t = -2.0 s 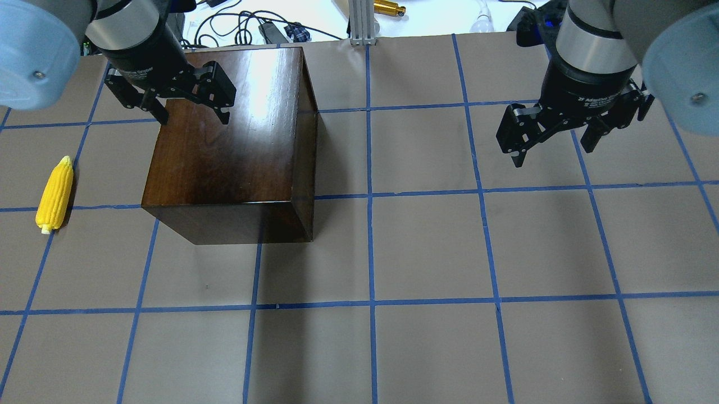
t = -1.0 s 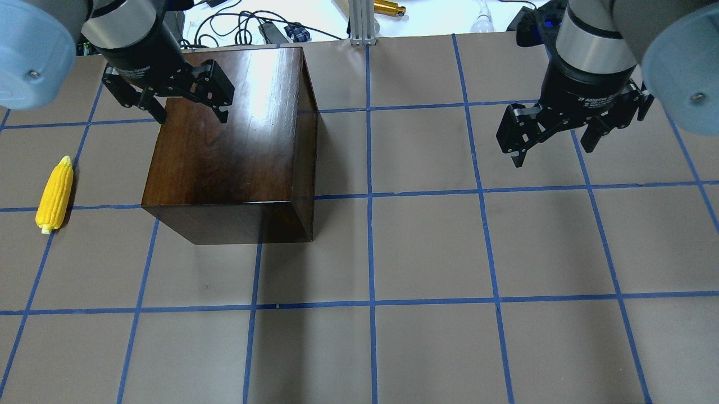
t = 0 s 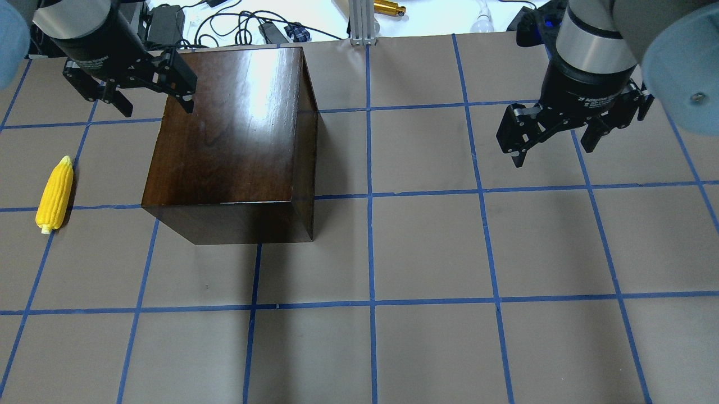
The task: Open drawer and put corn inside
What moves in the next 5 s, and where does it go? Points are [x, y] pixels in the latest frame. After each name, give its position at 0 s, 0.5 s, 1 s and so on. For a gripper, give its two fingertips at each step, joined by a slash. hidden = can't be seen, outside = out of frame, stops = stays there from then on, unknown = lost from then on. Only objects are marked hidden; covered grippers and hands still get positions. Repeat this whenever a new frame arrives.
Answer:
left gripper: [128, 114]/[189, 110] [60, 117]/[119, 114] [60, 133]/[111, 131] [69, 150]/[111, 149] [103, 148]/[139, 140] [128, 144]/[157, 133] [134, 147]/[160, 133] [140, 152]/[163, 135] [143, 157]/[164, 137] [139, 158]/[159, 137] [123, 159]/[144, 136]

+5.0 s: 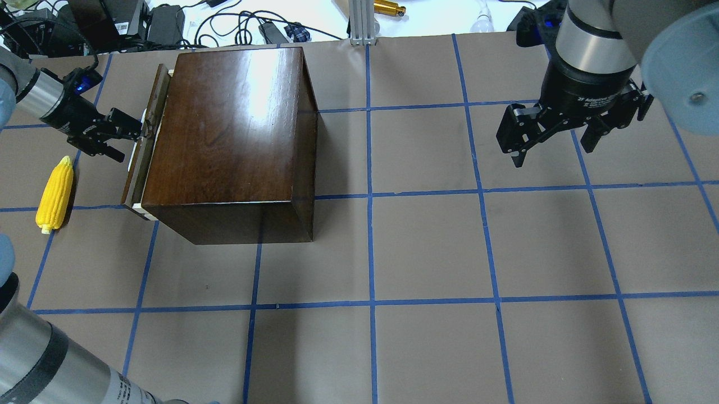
wooden drawer with metal handle: [182, 143] [170, 144] [159, 145] [148, 147] [141, 148] stops
left gripper: [122, 159]/[144, 136] [108, 162]/[129, 138] [96, 166]/[116, 140] [84, 169]/[102, 144] [76, 172]/[94, 148] [68, 168]/[88, 149] [49, 159]/[80, 145] [44, 173]/[78, 160] [40, 186]/[75, 176] [36, 199]/[72, 190] [33, 198]/[71, 191]

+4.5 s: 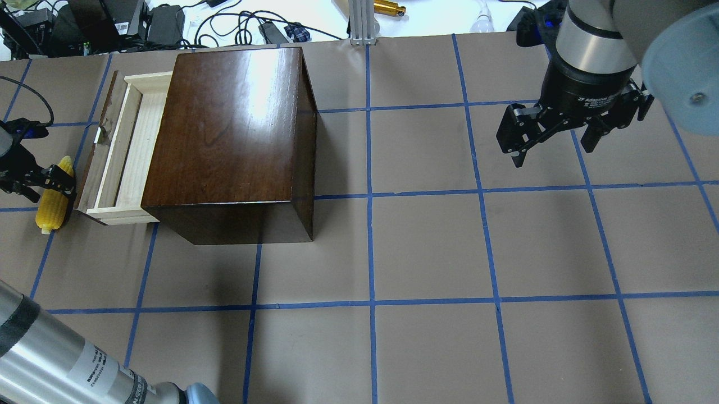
yellow corn cob: [55, 194] [53, 193] [50, 193] [48, 192] [48, 192] [47, 183] [41, 150] [35, 116] [76, 104] [103, 106] [125, 138]
left gripper: [36, 199]/[72, 190] [33, 198]/[71, 191] [30, 197]/[70, 192] [28, 196]/[70, 193] [28, 196]/[70, 193] [26, 188]/[70, 185] [20, 155]/[70, 153] [13, 122]/[70, 122] [54, 111]/[111, 109] [79, 113]/[134, 109] [88, 118]/[137, 116]

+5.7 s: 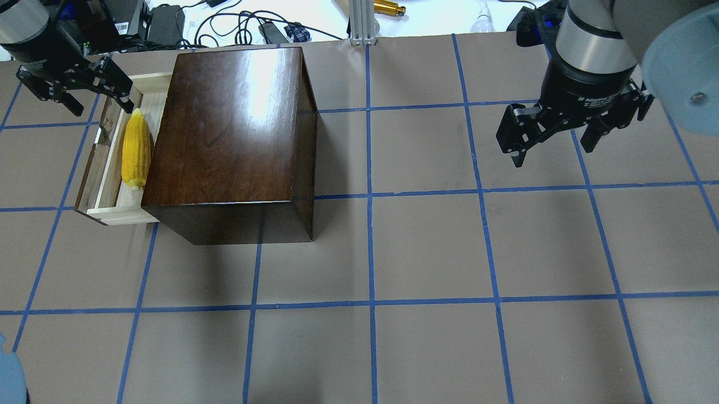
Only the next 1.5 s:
left gripper: [79, 112]/[130, 110] [110, 119]/[166, 118] [142, 126]/[201, 126] [166, 131]/[229, 132]

